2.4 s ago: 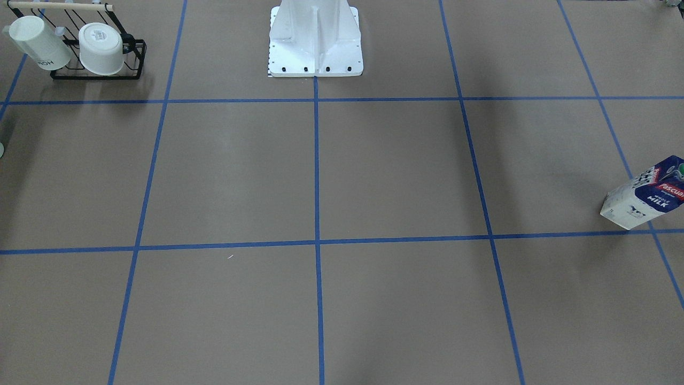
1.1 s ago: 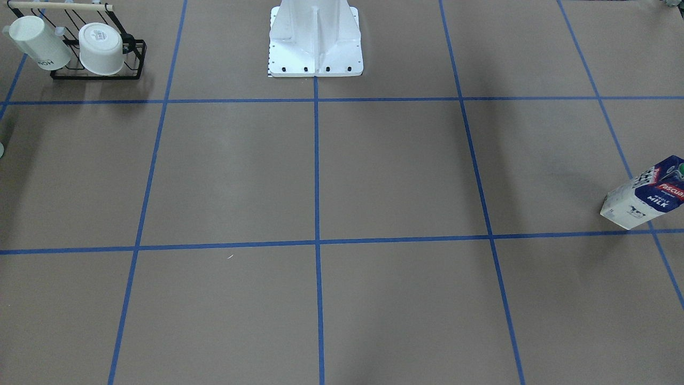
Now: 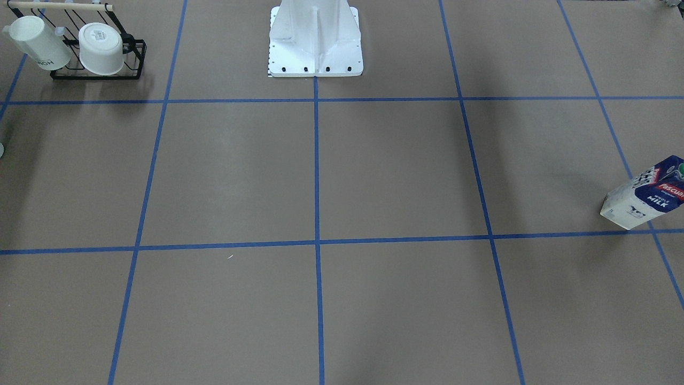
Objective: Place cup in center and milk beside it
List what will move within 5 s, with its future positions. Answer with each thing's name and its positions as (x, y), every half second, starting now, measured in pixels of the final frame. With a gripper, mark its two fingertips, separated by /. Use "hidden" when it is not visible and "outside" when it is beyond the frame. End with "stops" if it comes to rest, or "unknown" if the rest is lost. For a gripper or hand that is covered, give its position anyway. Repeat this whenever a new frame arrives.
white mug: (0, 150) (0, 150) (0, 150) (0, 150) (0, 150) (0, 150) (0, 150) (0, 150) (8, 160) (25, 184) (43, 207)

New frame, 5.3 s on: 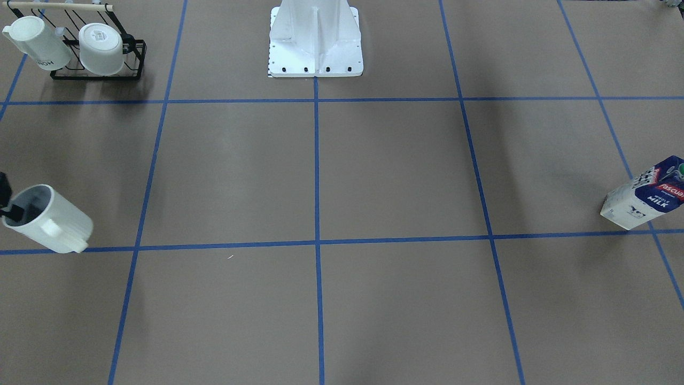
white mug: (51, 219) (143, 221) (236, 222) (282, 224) (295, 226) (305, 228) stops
left gripper: (21, 213)/(11, 222) (124, 215)/(113, 225) (227, 216)/(215, 227) (279, 219)/(267, 229) (294, 222)/(283, 232) (304, 223)/(293, 233) (305, 223)/(294, 231) (299, 219)/(277, 229) (270, 207)/(223, 230) (181, 207)/(124, 222) (118, 207)/(54, 216)

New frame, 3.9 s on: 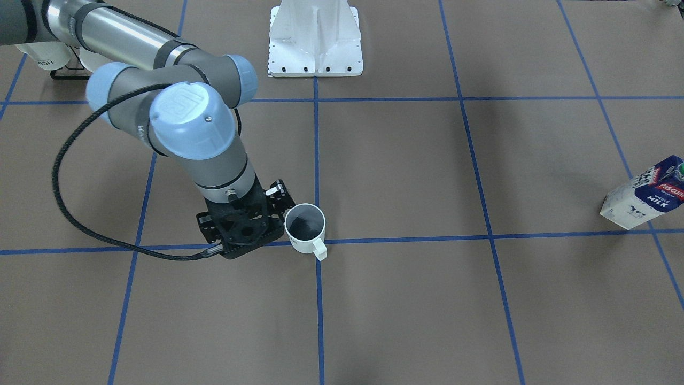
left gripper: (286, 206)/(242, 231) (198, 207)/(143, 224) (119, 207)/(55, 217) (115, 206)/(51, 214) (111, 204)/(47, 211) (116, 202)/(53, 209) (125, 200)/(62, 208) (132, 199)/(70, 206) stops

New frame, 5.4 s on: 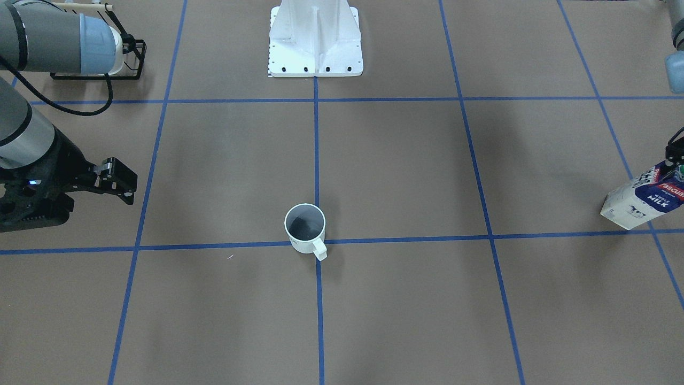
blue and white milk carton: (645, 195) (645, 195) (645, 195) (646, 195) (647, 196) (576, 200) (501, 205) (438, 209) (404, 212) (370, 215) (346, 217)
left gripper: (131, 201)/(69, 209) (132, 201)/(70, 209) (133, 201)/(71, 209) (134, 201)/(72, 209) (134, 201)/(72, 209) (132, 201)/(71, 208) (131, 200)/(70, 208) (130, 200)/(69, 207) (129, 200)/(68, 207) (127, 199)/(66, 207) (111, 201)/(55, 209)
right gripper: (663, 171)/(683, 178) (659, 171)/(683, 178) (656, 172)/(683, 178) (658, 176)/(683, 180) (662, 176)/(683, 181) (588, 181)/(614, 187) (510, 185)/(541, 193) (441, 189)/(477, 198) (400, 192)/(435, 199) (359, 195)/(394, 199) (356, 192)/(394, 194)

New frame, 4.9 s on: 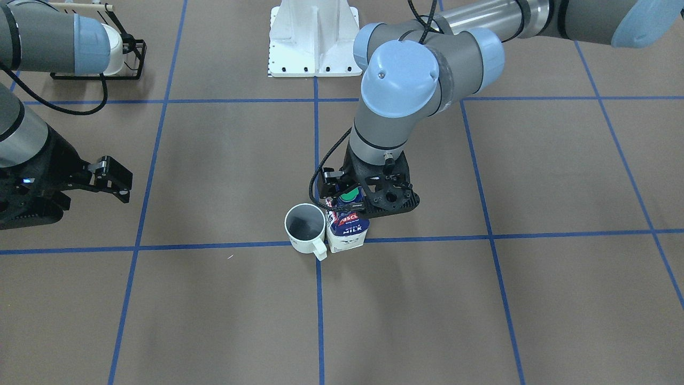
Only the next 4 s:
left gripper: (126, 199)/(65, 206) (77, 207)/(31, 215) (33, 215)/(0, 222) outside outside outside outside outside outside
right gripper: (330, 197)/(366, 200) (417, 181)/(461, 181) (494, 167)/(545, 164) outside outside outside outside outside outside

